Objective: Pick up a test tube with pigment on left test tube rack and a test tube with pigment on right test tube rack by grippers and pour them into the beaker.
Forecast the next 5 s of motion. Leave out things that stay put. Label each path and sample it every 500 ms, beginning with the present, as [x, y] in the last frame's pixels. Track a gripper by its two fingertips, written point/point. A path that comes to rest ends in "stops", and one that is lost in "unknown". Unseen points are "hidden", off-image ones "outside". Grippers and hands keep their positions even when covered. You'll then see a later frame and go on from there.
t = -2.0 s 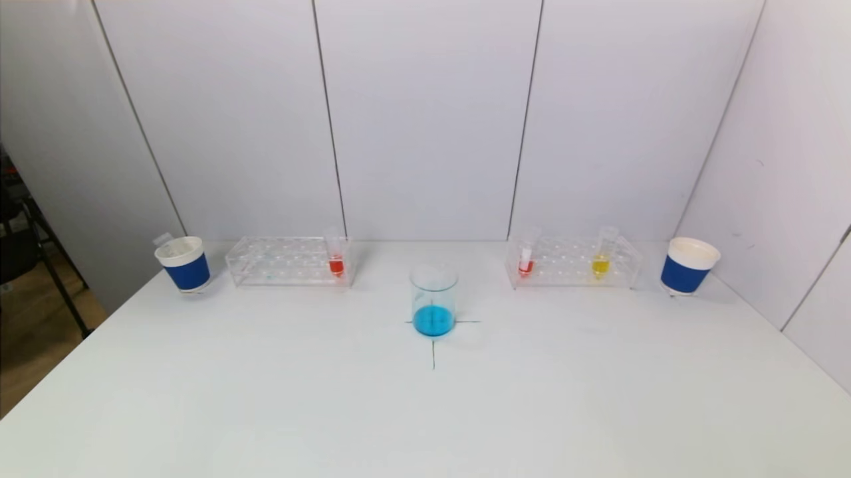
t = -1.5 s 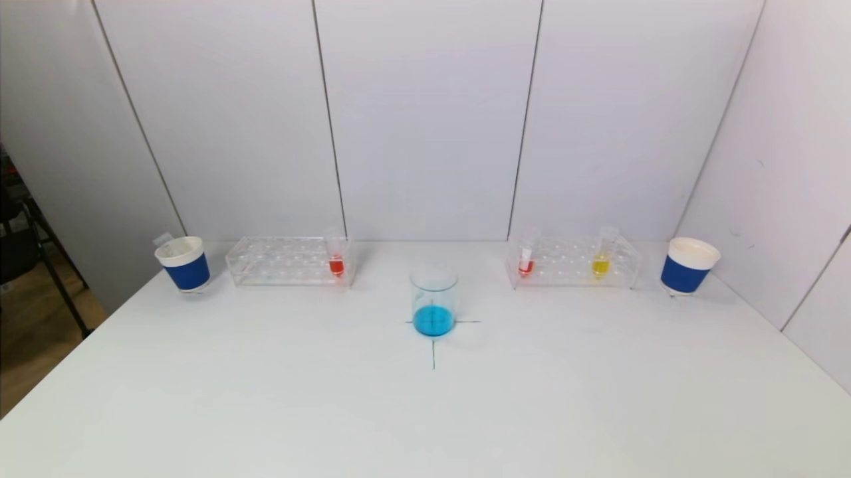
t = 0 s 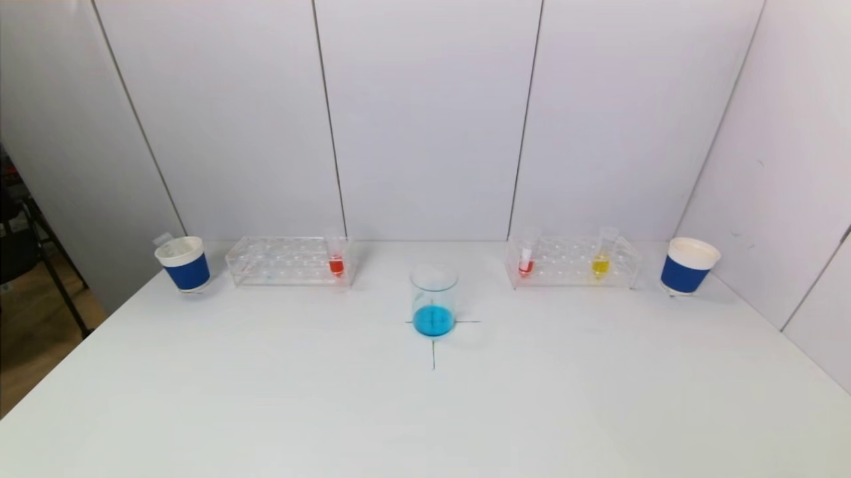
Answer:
robot's right gripper: outside outside outside outside outside [773, 243]/outside [673, 242]/[742, 237] [618, 223]/[679, 223] [594, 229]/[651, 230] stops

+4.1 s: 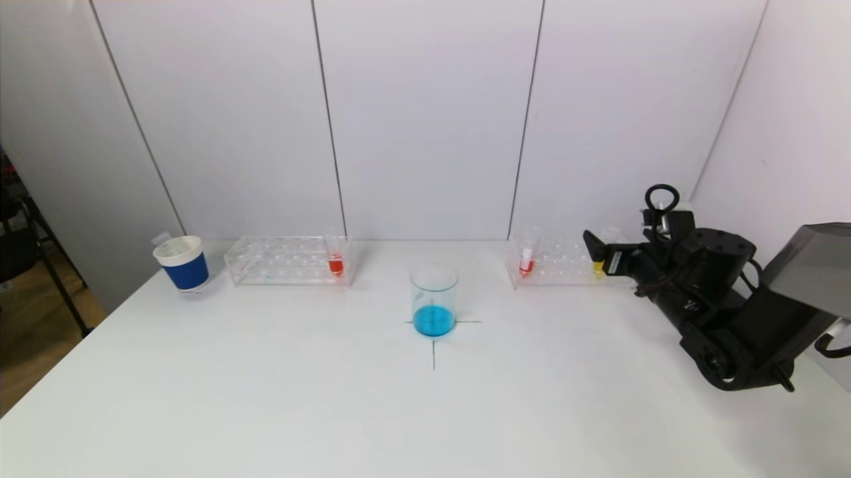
robot's right gripper: [595, 228]/[651, 231] [600, 227]/[655, 230] [597, 229]/[650, 232] [595, 229]/[648, 232] [594, 229]/[646, 232] [587, 229]/[638, 231] [584, 231]/[634, 234] [584, 233]/[634, 235] [585, 234]/[632, 236] [601, 235]/[615, 236] [601, 235]/[615, 236]

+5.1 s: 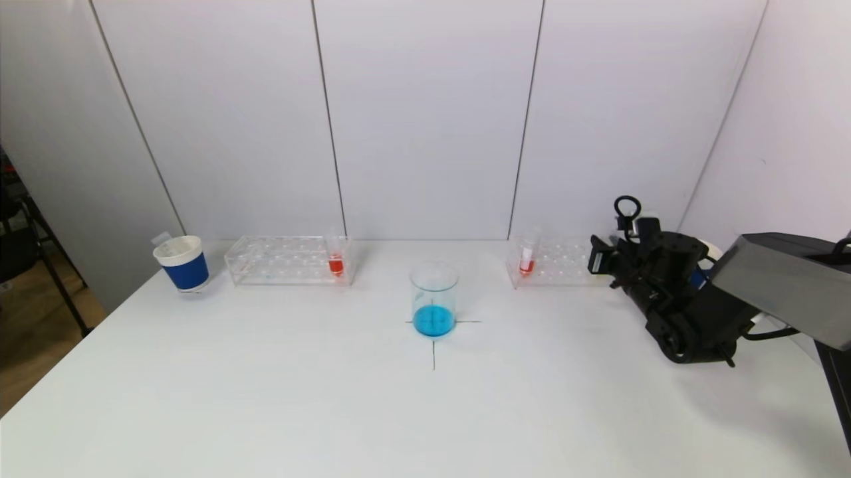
test tube with yellow pigment: [604, 252] [609, 241] [620, 221] [615, 187] [597, 147] [573, 120] [523, 140] [478, 160] [454, 173] [447, 188] [446, 204]
robot's right gripper: [601, 234]/[615, 235] [607, 224]/[621, 224] [616, 204]/[631, 204] [626, 168]/[642, 168] [617, 119]/[633, 118] [559, 97]/[572, 91] [499, 122]/[509, 111] [461, 153]/[468, 139] [437, 168]/[443, 152] [429, 185]/[433, 169] [430, 201]/[432, 185]

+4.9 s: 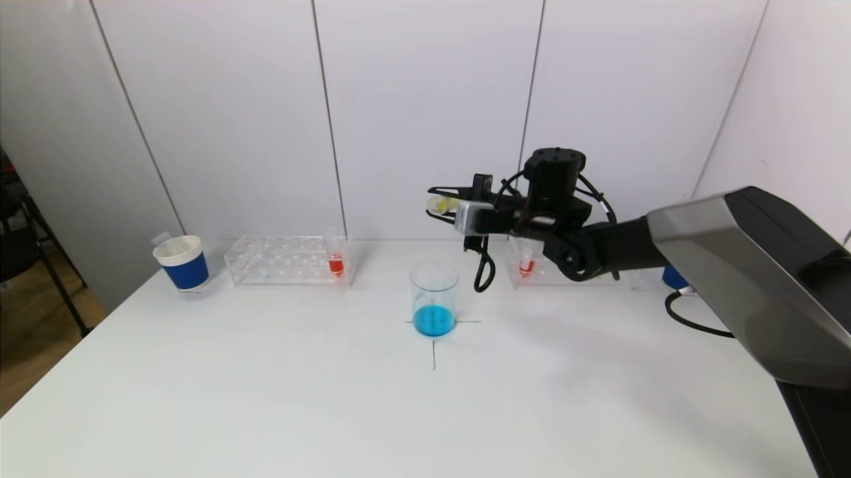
test tube with yellow pigment: [445, 204] [449, 203] [451, 211] [454, 221] stops
robot's right gripper: [429, 200]/[432, 185] [434, 198]/[436, 183] [440, 211]/[442, 196] [445, 223]/[446, 209] [445, 225]/[445, 211] stops

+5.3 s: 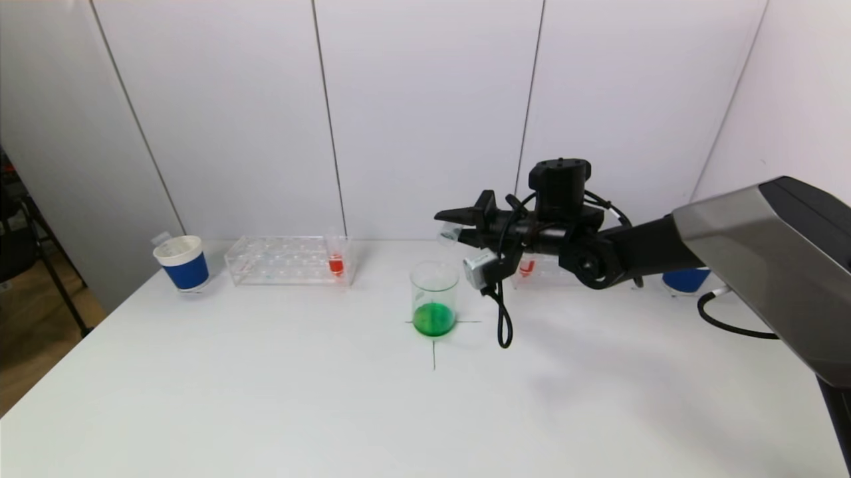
test tube with yellow pigment: [452, 227] [480, 195] [507, 164] [537, 135] [594, 145] [651, 156] [695, 170] [703, 194] [711, 217] [707, 235] [703, 243]
robot's right gripper: [442, 223]/[439, 210] [444, 209]/[444, 194] [470, 145]/[481, 133] [534, 115]/[548, 109] [606, 123]/[621, 121] [654, 134]/[670, 133] [689, 150]/[706, 151] [690, 175]/[706, 176] [706, 192]/[722, 194] [701, 212]/[717, 214] [696, 222]/[712, 224]

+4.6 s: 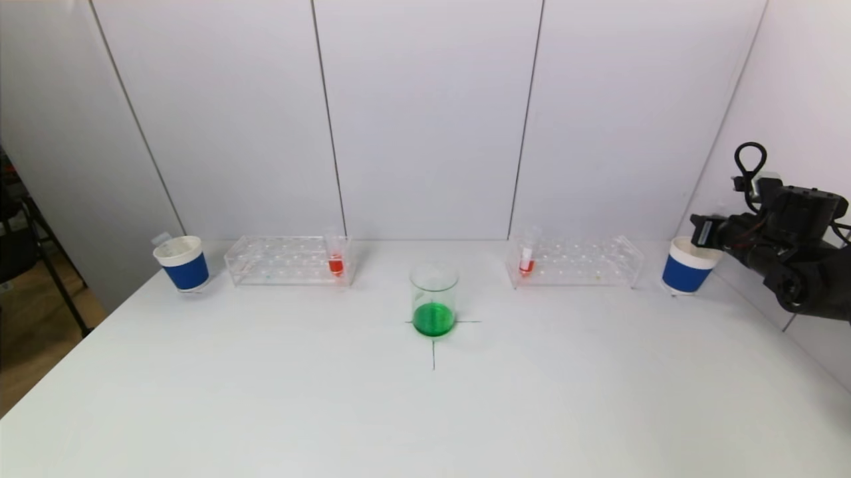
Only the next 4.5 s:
test tube with yellow pigment: [706, 238] [702, 245] [701, 249] [695, 253] [691, 256] stops
robot's right gripper: [700, 213]/[716, 215] [696, 223]/[712, 225] [695, 225]/[711, 227] [695, 226]/[713, 228] [681, 222]/[730, 228] [676, 200]/[736, 205] [696, 200]/[774, 205] [795, 249]/outside outside outside

